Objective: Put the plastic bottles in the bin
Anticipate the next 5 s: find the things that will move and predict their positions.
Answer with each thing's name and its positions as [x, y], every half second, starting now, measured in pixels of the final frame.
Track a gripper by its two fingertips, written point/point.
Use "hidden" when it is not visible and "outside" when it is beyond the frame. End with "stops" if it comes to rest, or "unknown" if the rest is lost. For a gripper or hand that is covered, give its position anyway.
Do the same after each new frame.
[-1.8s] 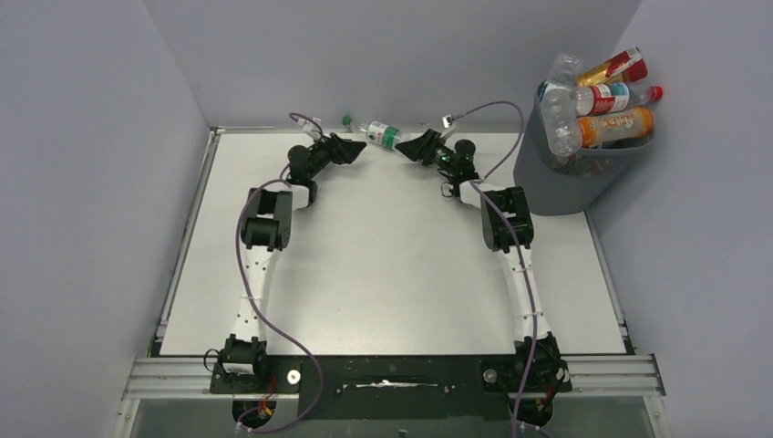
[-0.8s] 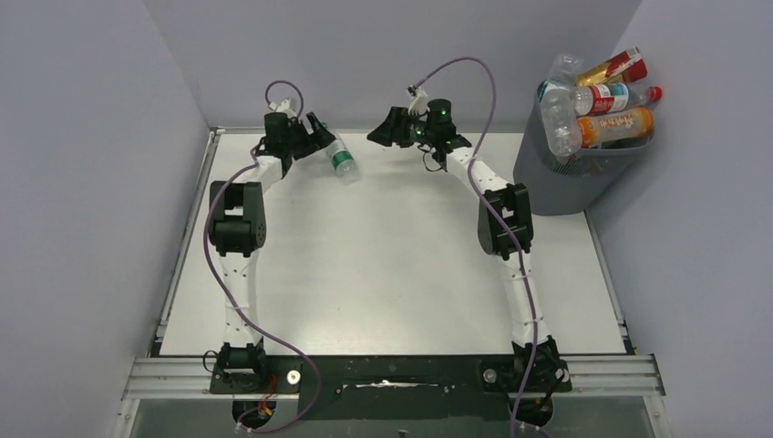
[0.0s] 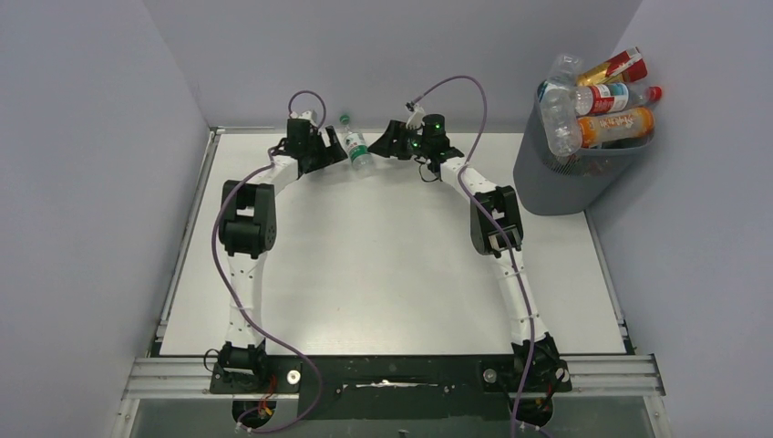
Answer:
clear bottle with green label and cap: [355, 146] [356, 147] [358, 148] [358, 149] [354, 148] [350, 150] [352, 167] [363, 155] [371, 158] [373, 164] [373, 169]
robot's left gripper: [324, 164]/[345, 156] [329, 156]/[350, 146] [346, 143]/[367, 133] [344, 149]/[365, 139] [342, 159]/[364, 149] [346, 160]/[359, 154] [347, 179]/[362, 174] [356, 170]/[370, 166] [363, 173]/[375, 170] [365, 180]/[377, 178] [364, 185]/[376, 182]
robot's right gripper: [368, 150]/[381, 151] [374, 166]/[387, 168] [389, 139]/[401, 139] [395, 166]/[409, 167] [394, 166]/[407, 167] [393, 172]/[406, 173] [394, 166]/[410, 165] [408, 187]/[427, 183] [399, 242]/[419, 236] [386, 271]/[405, 266] [385, 280]/[404, 274]

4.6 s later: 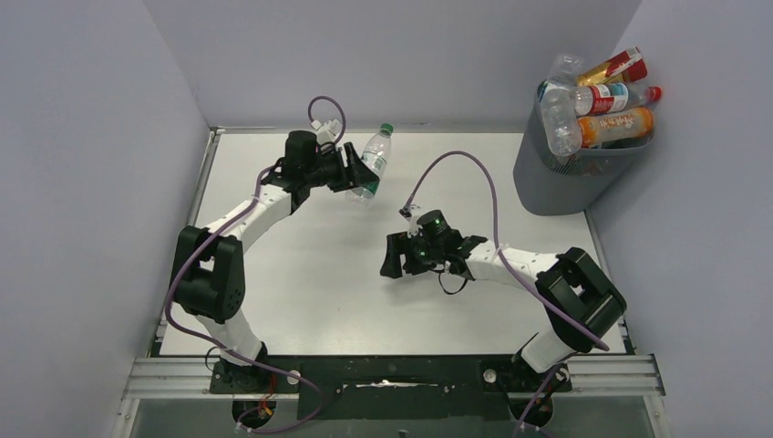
clear bottle with green label and cap: [373, 165] [375, 168] [381, 168] [387, 176] [392, 179] [397, 180] [399, 177] [409, 187] [415, 186] [434, 166] [469, 133]
robot's left gripper: [365, 182]/[377, 179] [365, 185]/[378, 182] [375, 185]/[388, 182] [380, 188]/[392, 186] [382, 194]/[392, 193] [388, 198]/[394, 197] [392, 194]/[397, 194] [402, 205]/[406, 205] [410, 203]/[412, 205] [407, 198]/[411, 199] [356, 166]/[363, 169]
robot's right gripper: [384, 271]/[403, 266] [386, 281]/[405, 275] [388, 281]/[407, 275] [386, 283]/[410, 275] [388, 278]/[414, 272] [399, 246]/[425, 241] [409, 219]/[431, 218] [407, 195]/[429, 199] [407, 183]/[421, 188] [413, 178]/[423, 182] [473, 115]/[486, 121]

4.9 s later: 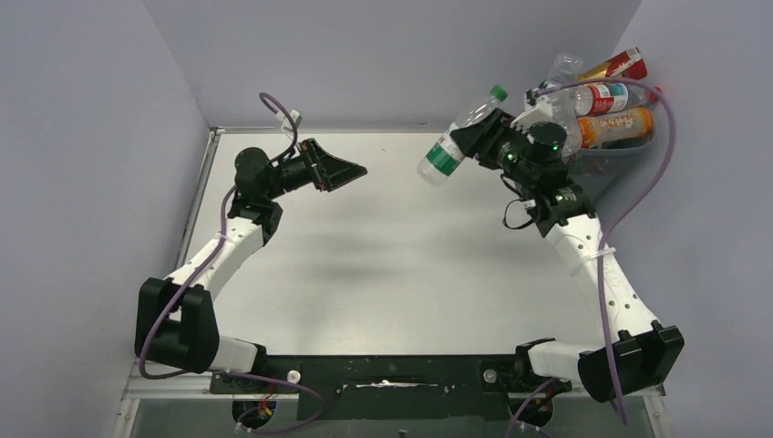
clear bottle with green label and cap: [460, 137] [523, 107] [586, 77] [623, 59] [612, 62] [606, 65] stops
robot's left gripper: [360, 167]/[366, 170] [356, 187]/[363, 188] [357, 190]/[363, 190] [374, 188]/[380, 188] [382, 188]/[390, 188] [384, 190]/[392, 190] [385, 192]/[394, 192] [386, 193]/[395, 193] [379, 181]/[391, 184] [339, 168]/[359, 174] [316, 208]/[341, 205]
robot's right gripper: [456, 132]/[468, 137] [582, 48]/[594, 59] [617, 56]/[625, 69] [621, 48]/[627, 67] [620, 50]/[625, 70] [614, 58]/[619, 77] [616, 56]/[621, 75] [608, 55]/[614, 79] [563, 48]/[582, 62] [426, 117]/[453, 111] [384, 212]/[413, 204]

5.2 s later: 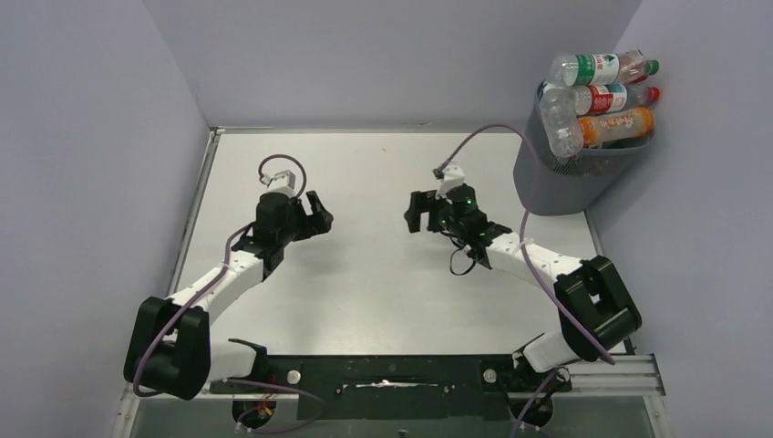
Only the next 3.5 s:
robot's left gripper: [303, 222]/[329, 216] [264, 219]/[289, 210] [248, 210]/[276, 204] [236, 207]/[265, 202] [231, 214]/[260, 208] [233, 213]/[262, 206] [232, 216]/[261, 209] [244, 234]/[272, 230]
robot's right gripper: [410, 214]/[439, 208] [505, 202]/[537, 211] [522, 203]/[555, 213] [532, 201]/[565, 211] [531, 210]/[563, 221] [533, 202]/[568, 212] [525, 230]/[558, 239] [524, 223]/[557, 232]

